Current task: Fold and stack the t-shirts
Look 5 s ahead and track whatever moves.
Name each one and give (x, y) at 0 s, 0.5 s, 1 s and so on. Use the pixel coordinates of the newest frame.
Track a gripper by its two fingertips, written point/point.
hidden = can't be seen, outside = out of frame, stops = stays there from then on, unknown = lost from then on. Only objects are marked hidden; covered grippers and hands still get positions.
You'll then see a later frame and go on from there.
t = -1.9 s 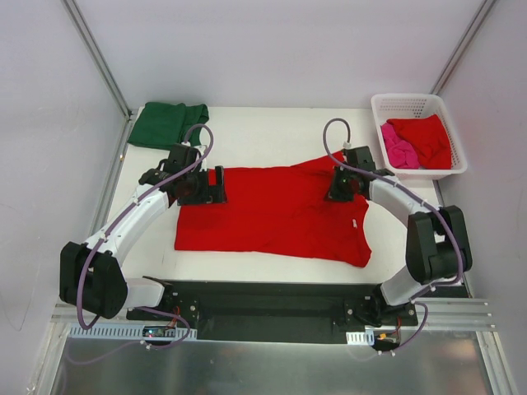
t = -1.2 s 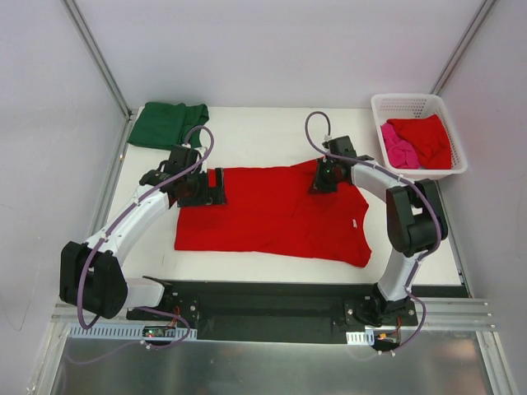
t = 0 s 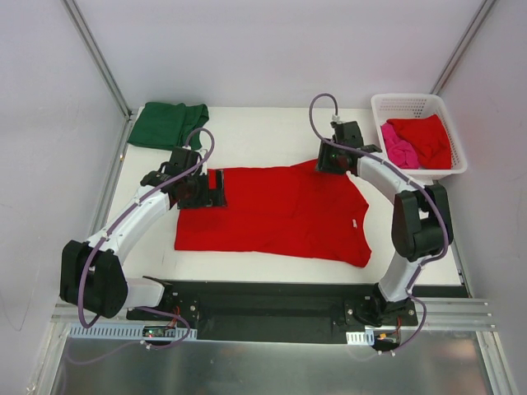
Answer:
robot's right gripper: (316, 169)/(325, 171) (338, 164)/(347, 167) (345, 146)/(353, 150) (342, 148)/(348, 153) (344, 149)/(351, 153) (338, 142)/(345, 144) (339, 147)/(347, 149) (342, 149)/(348, 150) (342, 151)/(348, 153) stops

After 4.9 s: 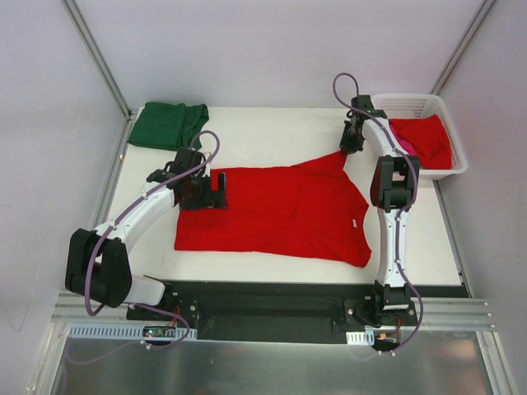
robot's right gripper: (344, 155)/(344, 155) (341, 149)/(347, 151) (341, 149)/(347, 151) (340, 149)/(347, 151) (341, 149)/(346, 150) (343, 151)/(343, 151) (346, 149)/(346, 149) (342, 143)/(349, 145) (339, 148)/(347, 151) (342, 150)/(345, 151) (343, 153)/(343, 153)

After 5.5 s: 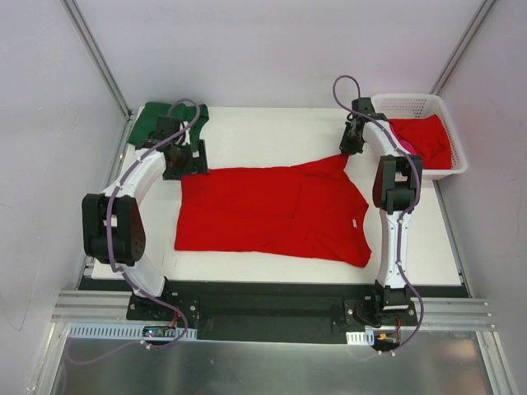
red t-shirt: (278, 211) (278, 211) (278, 211) (278, 211) (278, 211) (278, 211) (278, 211) (278, 211) (277, 214) (276, 219) (276, 224)
robot's left gripper: (182, 177)/(209, 173) (182, 166)/(207, 164) (172, 167)/(196, 162) (178, 169)/(198, 164) (183, 168)/(196, 164) (187, 167)/(190, 166) (188, 167)/(189, 167) (183, 164)/(184, 164) (177, 176)/(178, 176) (172, 185)/(173, 185) (166, 194)/(167, 194)
robot's right gripper: (344, 155)/(344, 155) (342, 155)/(342, 155) (342, 154)/(342, 154) (343, 153)/(343, 153) (345, 150)/(345, 150) (345, 150)/(345, 150) (344, 155)/(344, 155) (350, 155)/(350, 155) (358, 165)/(358, 165) (370, 173)/(370, 173) (374, 192)/(374, 192)

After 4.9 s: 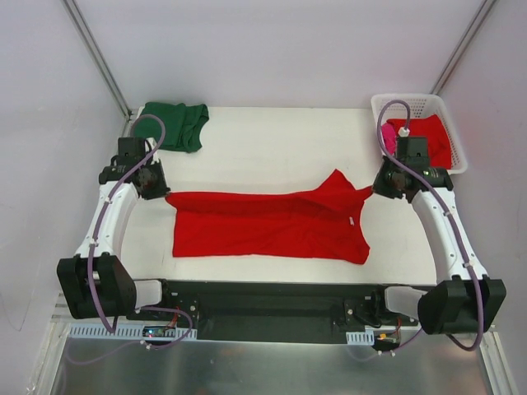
red t-shirt: (276, 223) (275, 228) (274, 230) stops
robot's left gripper: (167, 193)/(167, 193) (162, 200)/(163, 200) (161, 204)/(162, 204) (163, 208)/(163, 207) (164, 209)/(165, 209) (166, 214)/(166, 214) (166, 218)/(167, 218) (169, 219)/(169, 219) (172, 226)/(172, 226) (159, 229)/(188, 220) (172, 220)/(199, 211)
robot's right gripper: (374, 190)/(374, 190) (374, 210)/(374, 210) (372, 231)/(372, 231) (370, 246)/(370, 246) (371, 247)/(371, 247) (372, 247)/(372, 247) (371, 243)/(371, 243) (371, 241)/(371, 241) (371, 236)/(371, 236) stops

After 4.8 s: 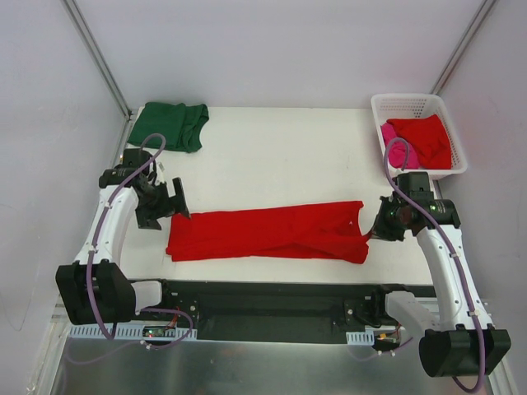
robot's left gripper: (162, 226)/(190, 217) (190, 221)/(216, 214) (197, 216)/(223, 210) (200, 218)/(225, 212) (200, 215)/(226, 210) (202, 213)/(227, 209) (205, 219)/(222, 216) (212, 225)/(212, 225) (210, 232)/(211, 232) (210, 229)/(210, 229) (207, 227)/(207, 226)
robot's right gripper: (370, 235)/(370, 235) (370, 234)/(370, 234) (371, 236)/(371, 236) (365, 245)/(380, 251) (349, 259)/(362, 264) (329, 232)/(333, 232) (313, 211)/(313, 211) (313, 215)/(313, 215) stops

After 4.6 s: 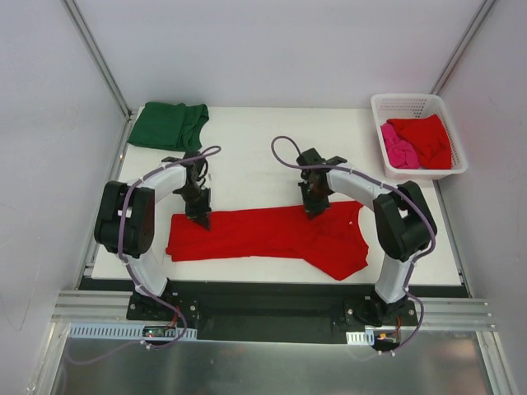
red t-shirt: (276, 235) (274, 232) (273, 227) (273, 217) stops
robot's left gripper: (209, 228)/(210, 228) (207, 226)/(207, 226) (206, 216)/(206, 216) (204, 200)/(204, 200) (182, 182)/(212, 180) (182, 192)/(212, 189) (182, 192)/(212, 189) (182, 193)/(212, 190) (184, 194)/(214, 191) stops
robot's right gripper: (311, 218)/(311, 218) (310, 216)/(310, 216) (307, 209)/(307, 209) (310, 194)/(310, 194) (315, 190)/(325, 189) (331, 258)/(342, 255) (320, 262)/(330, 256) (318, 267)/(327, 261) (317, 272)/(326, 267) (322, 260)/(330, 255) (325, 255)/(325, 255)

